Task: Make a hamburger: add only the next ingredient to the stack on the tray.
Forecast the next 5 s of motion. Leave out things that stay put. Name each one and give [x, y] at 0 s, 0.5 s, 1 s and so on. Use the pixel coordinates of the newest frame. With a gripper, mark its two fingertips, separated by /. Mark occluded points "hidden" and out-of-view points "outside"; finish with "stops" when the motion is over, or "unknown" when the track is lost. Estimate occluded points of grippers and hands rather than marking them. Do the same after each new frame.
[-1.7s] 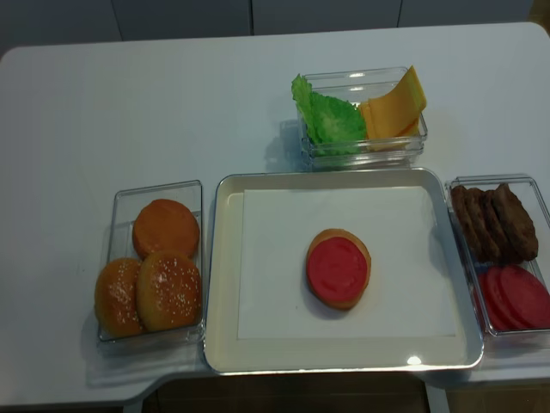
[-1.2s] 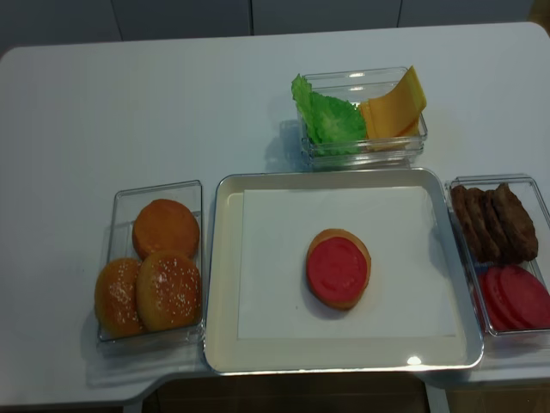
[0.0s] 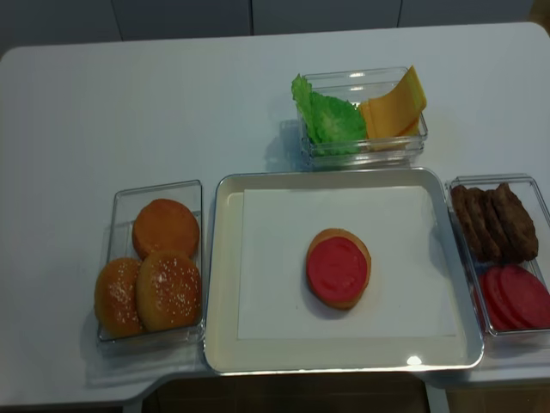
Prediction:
black robot gripper: outside outside outside [491, 198]/[523, 193] [474, 212]/[503, 205] [461, 224]/[487, 216] [455, 225]/[478, 218] [461, 220]/[477, 215] [465, 216]/[477, 212] [462, 215]/[480, 210] [453, 220]/[484, 212]

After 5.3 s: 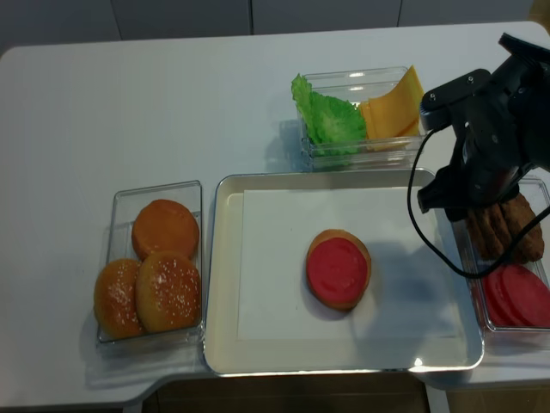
brown burger patty: [474, 222] [476, 223] [480, 224] [480, 225] [482, 229] [480, 220] [483, 194] [450, 191] [414, 206] [392, 222] [370, 237]
black robot gripper: [455, 220]/[483, 213] [463, 219]/[479, 214] [467, 219]/[480, 215] [469, 218]/[482, 214] [473, 216]/[486, 212] [476, 202]/[492, 202] [485, 172]/[506, 175] [454, 171]/[477, 175] [415, 193]/[435, 194] [388, 215]/[405, 212] [361, 237]/[375, 230]

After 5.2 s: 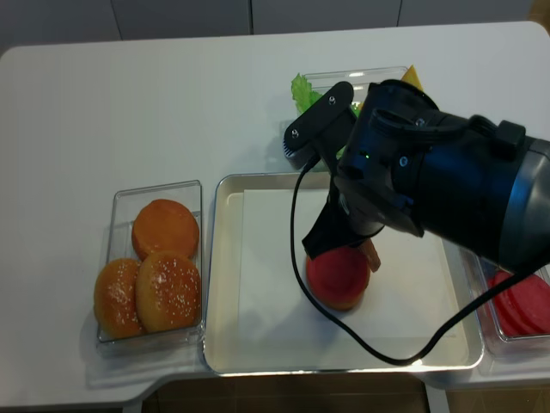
brown burger patty: [361, 244] [360, 247] [359, 250] [358, 255] [350, 260] [342, 265] stops
black robot gripper: [351, 245]/[363, 237] [350, 249]/[363, 240] [350, 253]/[363, 244] [347, 259]/[365, 245] [341, 266]/[368, 247] [337, 271]/[371, 247] [364, 235]/[400, 216] [431, 227]/[463, 212] [525, 237]/[548, 228] outside outside

